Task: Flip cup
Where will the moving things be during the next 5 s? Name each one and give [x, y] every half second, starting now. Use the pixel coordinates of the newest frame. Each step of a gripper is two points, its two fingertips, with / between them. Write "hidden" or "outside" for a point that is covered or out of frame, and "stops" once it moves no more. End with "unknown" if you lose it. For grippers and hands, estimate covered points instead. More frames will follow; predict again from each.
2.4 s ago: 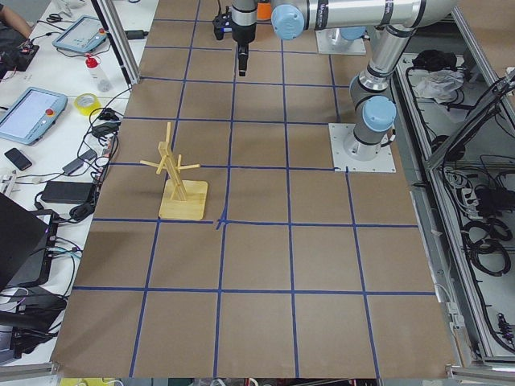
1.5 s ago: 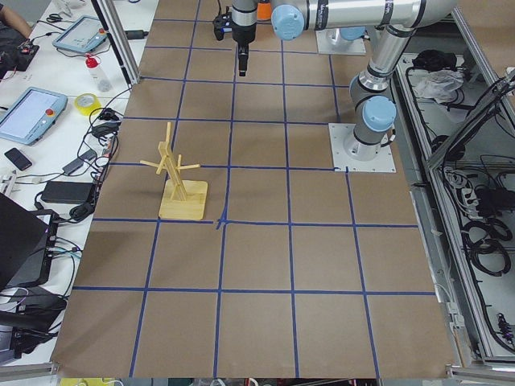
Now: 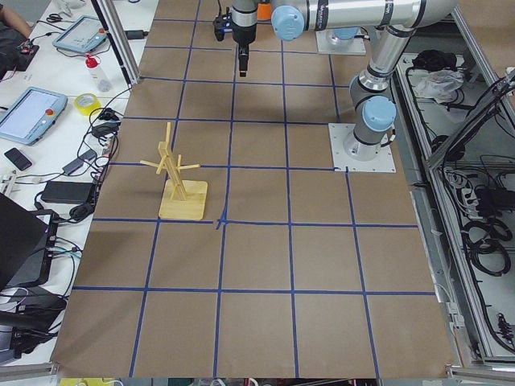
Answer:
light blue cup: hidden hidden hidden hidden hidden hidden [216, 23] [218, 34] [221, 52] [225, 63] [228, 74]
robot's right gripper: outside [223, 15]/[222, 4] [222, 28]/[222, 18] [222, 32]/[221, 22] [223, 35]/[222, 26] [223, 32]/[222, 29] [219, 31]/[219, 28] [220, 44]/[218, 42] [224, 59]/[220, 57] [230, 78]/[225, 77] [232, 82]/[227, 82]

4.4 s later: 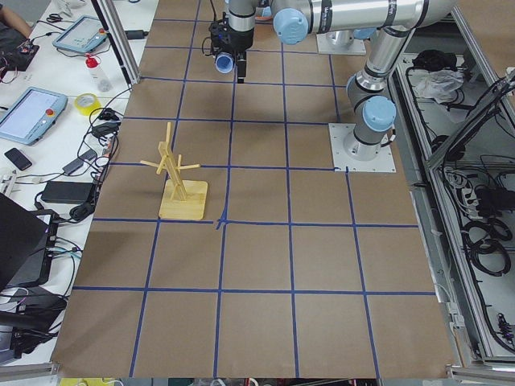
light blue cup: [224, 62] [228, 73] [230, 80] [229, 83] [230, 86] stops
robot's left gripper: [241, 84]/[239, 68] [241, 85]/[239, 68] [241, 85]/[240, 68] [242, 85]/[240, 69] [242, 85]/[240, 69] [242, 85]/[241, 69] [242, 87]/[240, 70] [236, 88]/[236, 70] [223, 94]/[223, 74] [219, 96]/[220, 77] [221, 92]/[221, 74]
robot's right gripper: [229, 75]/[224, 75] [232, 82]/[227, 81] [231, 86]/[226, 86] [231, 89]/[226, 88] [233, 91]/[227, 90] [236, 92]/[224, 91] [237, 88]/[223, 86] [239, 68]/[226, 65] [236, 42]/[223, 37] [237, 14]/[226, 6] outside

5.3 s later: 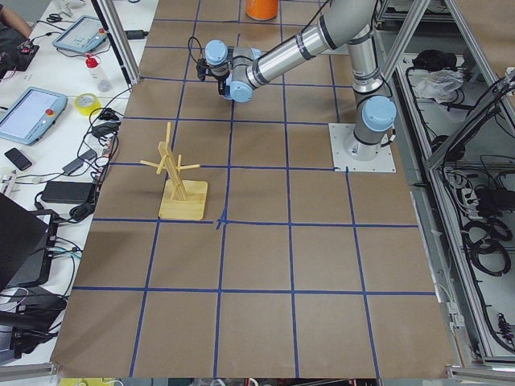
light blue cup: [230, 88] [229, 86] [215, 89] [201, 92] [186, 94] [185, 107] [187, 121] [189, 131] [191, 132] [195, 131] [196, 131]
robot's left gripper: [223, 92]/[223, 73] [226, 87]/[225, 77] [218, 78]/[218, 76] [204, 77]/[203, 76] [189, 81]/[190, 80] [180, 101]/[181, 100] [183, 117]/[184, 116] [189, 123]/[190, 122] [190, 124]/[191, 123] [190, 124]/[191, 122] [191, 119]/[198, 106]

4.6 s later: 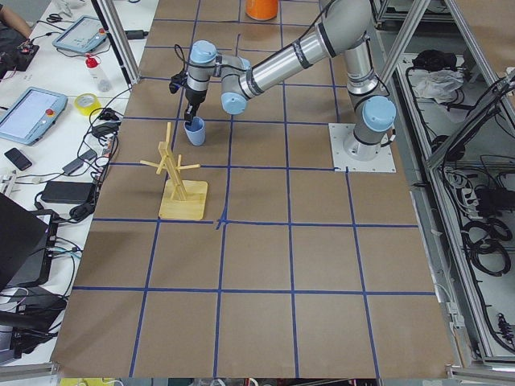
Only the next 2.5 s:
robot's left gripper: [190, 125]/[192, 121] [193, 116]/[200, 103] [211, 87]/[217, 72] [236, 71]/[239, 56] [244, 68]/[245, 52] [243, 70]/[243, 53]

